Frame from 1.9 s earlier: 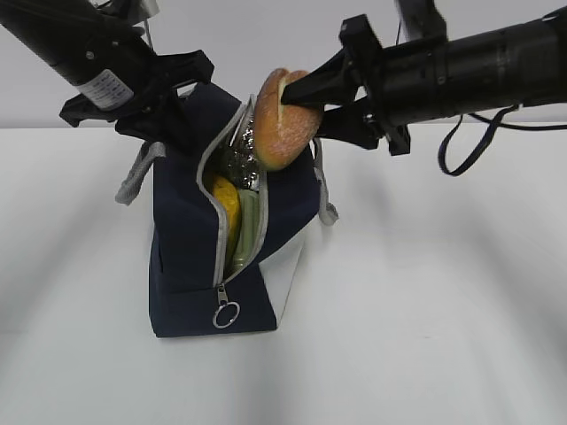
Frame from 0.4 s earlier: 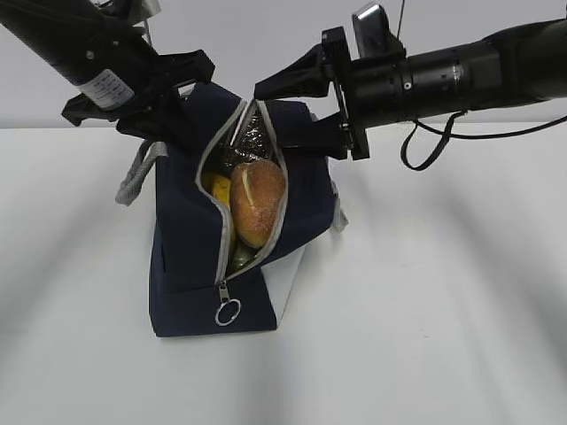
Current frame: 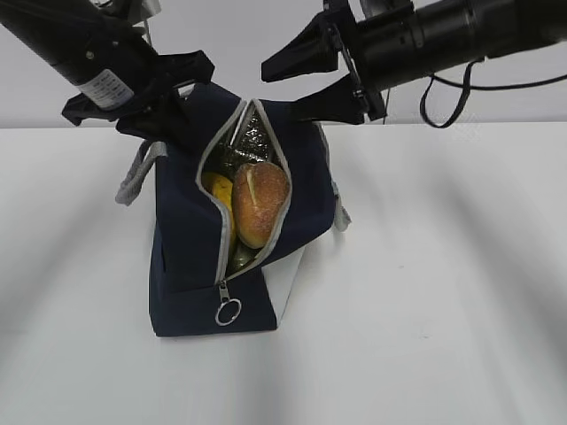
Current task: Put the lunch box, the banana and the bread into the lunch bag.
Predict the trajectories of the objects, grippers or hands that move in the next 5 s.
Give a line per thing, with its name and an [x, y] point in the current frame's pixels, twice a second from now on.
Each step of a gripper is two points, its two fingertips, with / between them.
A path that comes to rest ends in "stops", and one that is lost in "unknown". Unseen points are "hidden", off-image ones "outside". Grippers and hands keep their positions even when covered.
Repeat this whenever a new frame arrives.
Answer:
brown bread roll: [260, 204] [261, 205] [257, 200] [266, 201] [282, 200] [330, 188] [336, 191] [335, 198] hidden hidden hidden
navy zippered lunch bag: [232, 211] [232, 211] [230, 210] [243, 206] [265, 202] [332, 193] [332, 191] [328, 199] [320, 207] stops
robot's left gripper: [195, 149]/[195, 149] [196, 149]/[196, 149] [193, 149]/[193, 149] [193, 150]/[193, 150] [253, 145]/[253, 145] [301, 133]/[301, 133] [305, 136]/[305, 136] [301, 137]/[301, 137] [281, 142]/[314, 132] [230, 80]/[277, 75] [169, 160]/[210, 169]
robot's right gripper: [265, 81]/[288, 114] [325, 133]/[359, 146] [297, 148]/[323, 165] [285, 167]/[289, 169] [325, 142]/[326, 142] [364, 118]/[364, 118] [371, 122]/[372, 122] [366, 139]/[366, 139] [351, 137]/[371, 139] [370, 105]/[395, 109] [404, 214]/[425, 207]

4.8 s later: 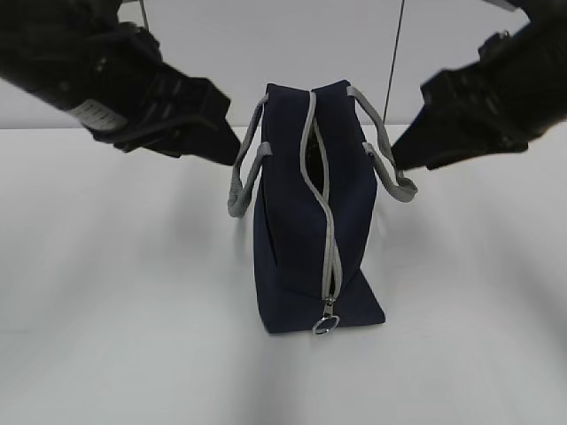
robot's left gripper: [195, 146]/[237, 150] [141, 136]/[180, 151] [141, 136]/[180, 152] [142, 136]/[179, 150] [142, 137]/[177, 151] [138, 143]/[172, 158] [138, 144]/[171, 159] [136, 155]/[167, 170] [135, 158]/[166, 173] stops
robot's right gripper: [397, 154]/[420, 152] [407, 338]/[420, 319] [394, 354]/[407, 336] [376, 363]/[387, 343] [350, 369]/[360, 319] [329, 373]/[340, 326] [321, 385]/[330, 337] [313, 372]/[322, 323] [309, 362]/[315, 326] [308, 360]/[314, 325] [314, 353]/[318, 334]

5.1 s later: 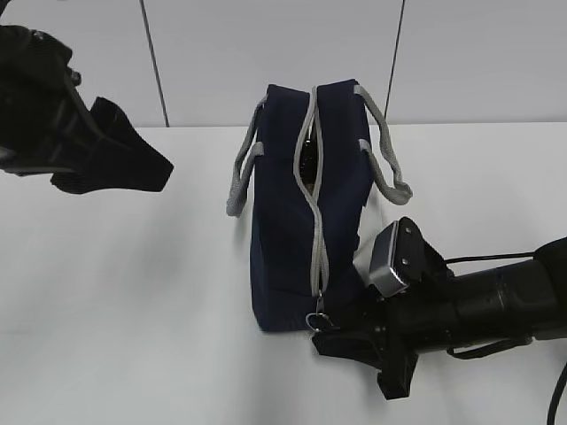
navy zippered lunch bag: [312, 209] [312, 209] [312, 209] [312, 209] [312, 209] [312, 209] [312, 206] [311, 200] [309, 198] [307, 196] [308, 191]
robot's left gripper: [133, 162]/[164, 177] [132, 165]/[163, 181] [132, 166]/[162, 182] [132, 166]/[162, 183] [132, 166]/[162, 183] [132, 166]/[163, 182] [133, 166]/[164, 182] [135, 166]/[166, 182] [136, 166]/[166, 182] [149, 153]/[178, 170] [169, 195]/[196, 214]
robot's right gripper: [316, 352]/[319, 336] [319, 345]/[319, 344] [328, 336]/[328, 336] [336, 344]/[336, 344] [346, 364]/[346, 364] [347, 323]/[347, 323] [337, 293]/[337, 293] [319, 238]/[319, 238] [316, 188]/[316, 188] [315, 161]/[315, 161] [316, 122]/[316, 122]

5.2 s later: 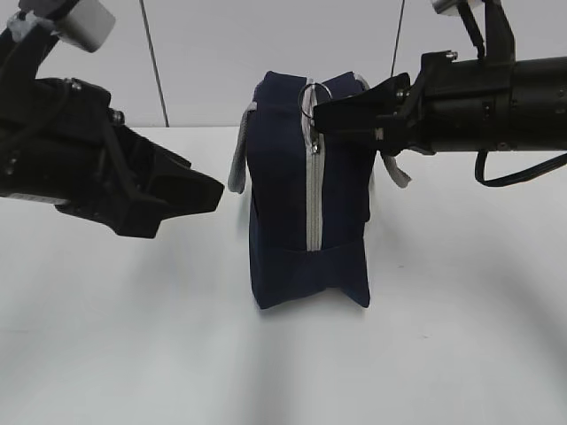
navy zippered lunch bag: [309, 188] [309, 188] [309, 188] [309, 188] [309, 188] [311, 190] [315, 192] [316, 196] [315, 199] [315, 201] [315, 204]
robot's left gripper: [194, 178]/[220, 197] [245, 195]/[272, 209] [250, 191]/[277, 203] [266, 194]/[292, 206] [277, 195]/[279, 196] [280, 195]/[281, 196] [287, 197]/[287, 198] [287, 205]/[287, 205] [286, 212]/[286, 212] [285, 217]/[285, 218] [286, 225]/[286, 225]
robot's right gripper: [316, 120]/[316, 120] [316, 120]/[316, 120] [316, 120]/[316, 120] [315, 120]/[315, 120] [315, 120]/[315, 120] [316, 103]/[316, 103] [318, 76]/[319, 76] [319, 85]/[319, 85] [289, 109]/[289, 109] [314, 103]/[314, 103] [311, 96]/[311, 96]

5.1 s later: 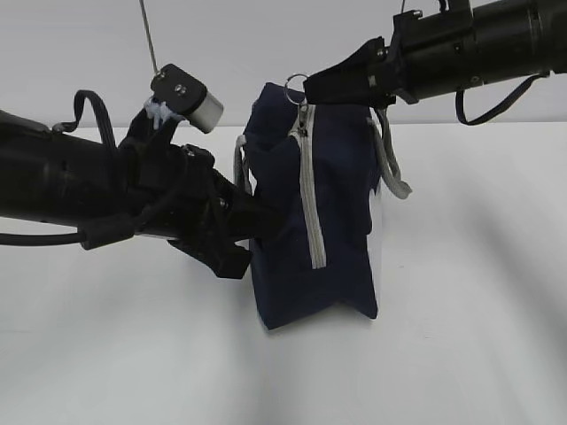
robot's left gripper: [286, 225]/[286, 225] [287, 231]/[288, 231] [260, 198]/[300, 216] [275, 222]/[313, 228] [258, 214]/[294, 205] [270, 239]/[305, 231] [263, 270]/[295, 276] [277, 264]/[297, 270] [289, 267]/[290, 267] [289, 270]/[290, 271] [290, 282]/[291, 283]
robot's right gripper: [311, 93]/[311, 93] [312, 93]/[312, 93] [311, 122]/[311, 122] [312, 124]/[312, 124] [312, 123]/[312, 123] [312, 123]/[312, 123] [308, 115]/[308, 115] [308, 113]/[308, 113] [312, 109]/[312, 109] [313, 107]/[313, 107] [312, 92]/[312, 92]

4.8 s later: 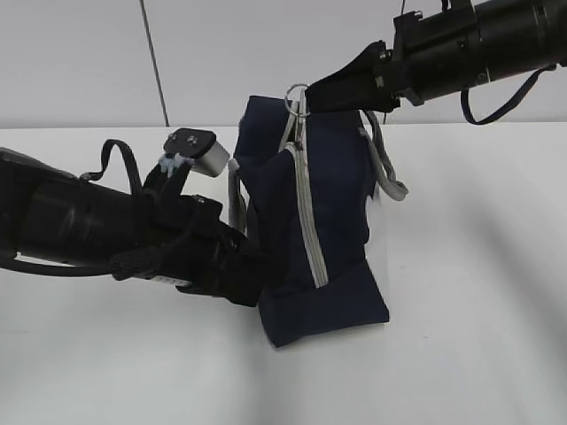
robot's left gripper: [290, 281]/[291, 281] [288, 286]/[289, 286] [287, 295]/[288, 296] [284, 301]/[285, 301] [281, 304]/[282, 305] [279, 305]/[280, 306] [283, 296]/[284, 296] [279, 275]/[291, 280] [241, 225]/[267, 224] [219, 165]/[240, 146] [243, 141]/[263, 122]
robot's right gripper: [311, 101]/[311, 101] [312, 93]/[312, 93] [301, 99]/[301, 99] [300, 113]/[300, 113] [296, 116]/[296, 116] [290, 112]/[290, 112] [300, 114]/[300, 114] [318, 111]/[318, 111] [328, 113]/[328, 113] [309, 133]/[309, 133] [306, 128]/[306, 128]

